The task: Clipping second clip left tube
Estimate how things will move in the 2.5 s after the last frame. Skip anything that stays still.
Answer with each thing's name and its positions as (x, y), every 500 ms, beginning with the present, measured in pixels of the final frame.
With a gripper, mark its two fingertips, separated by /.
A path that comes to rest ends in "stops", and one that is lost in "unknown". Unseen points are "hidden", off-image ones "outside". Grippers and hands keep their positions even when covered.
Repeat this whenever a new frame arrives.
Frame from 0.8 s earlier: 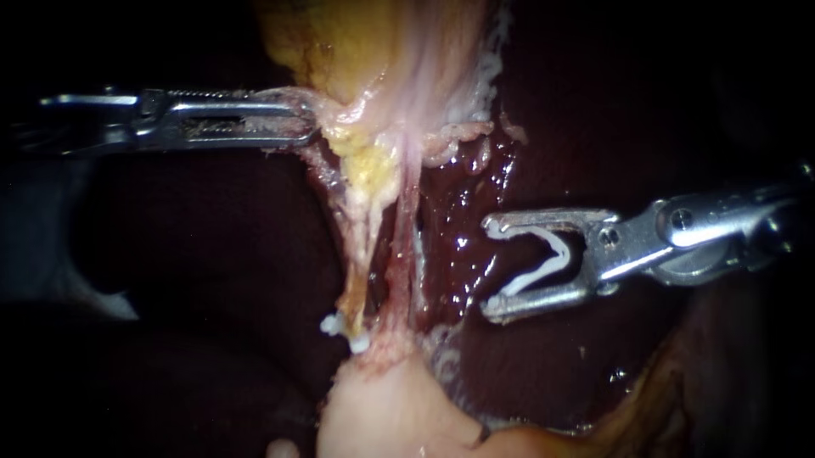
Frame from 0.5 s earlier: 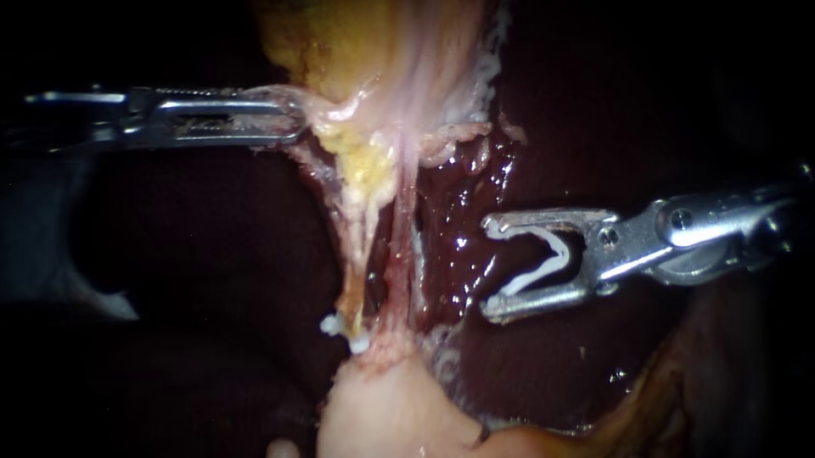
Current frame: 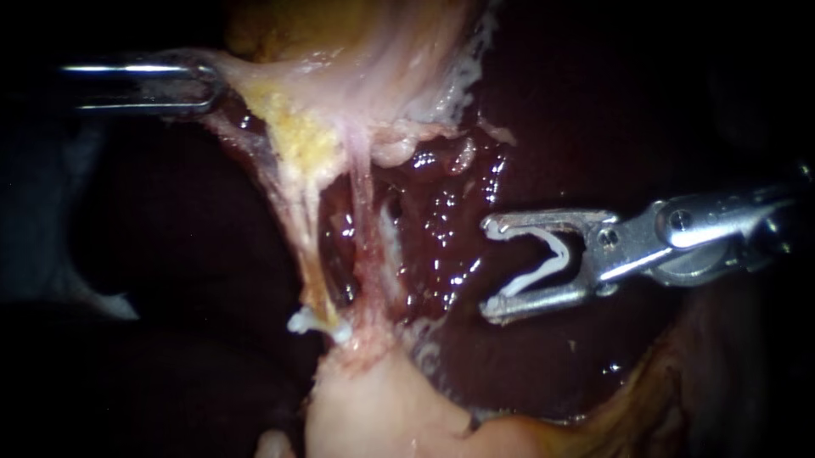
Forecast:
white surgical clip: (530, 265) (465, 276) (400, 288) (349, 300) (307, 326) (298, 360)
small closed white clip: (320, 326) (316, 326) (312, 327) (308, 327) (307, 331) (299, 352)
right gripper: (485, 225)/(484, 312) (423, 241)/(420, 322) (362, 257)/(357, 333) (312, 271)/(307, 343) (265, 294)/(265, 371) (256, 328)/(252, 406)

